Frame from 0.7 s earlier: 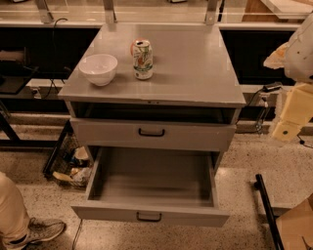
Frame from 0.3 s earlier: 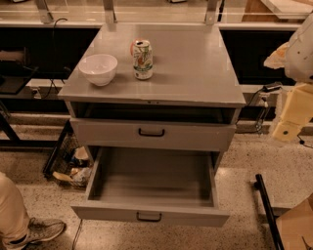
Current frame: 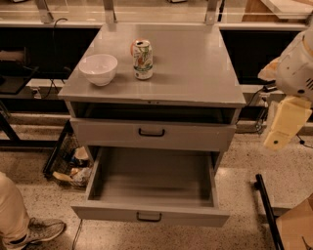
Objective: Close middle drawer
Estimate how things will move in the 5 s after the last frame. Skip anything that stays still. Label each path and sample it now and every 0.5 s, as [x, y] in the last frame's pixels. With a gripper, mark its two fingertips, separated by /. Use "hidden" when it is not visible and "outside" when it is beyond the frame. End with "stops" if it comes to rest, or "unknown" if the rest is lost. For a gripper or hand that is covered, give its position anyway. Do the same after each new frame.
gripper: [271, 150]/[262, 144] [257, 162]/[250, 155] [249, 181]/[244, 174] [238, 206]/[234, 197] [214, 231]/[210, 225] [204, 240]/[202, 233] [201, 242]/[199, 236] [199, 242]/[196, 236] [200, 236]/[198, 230] [199, 231]/[196, 226] [195, 230]/[193, 225]

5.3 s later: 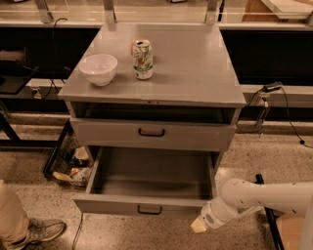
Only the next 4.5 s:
gray drawer with black handle: [152, 182] [152, 180] [152, 173] [153, 167] [153, 167] [153, 164] [153, 161] [153, 159] stops
gripper: [194, 229]/[192, 224] [190, 224]/[189, 219] [184, 213]/[182, 208] [178, 199]/[177, 193] [180, 197]/[179, 192] [181, 192]/[180, 187] [182, 187]/[182, 181] [183, 181]/[182, 176] [182, 175]/[182, 169] [186, 176]/[186, 170]

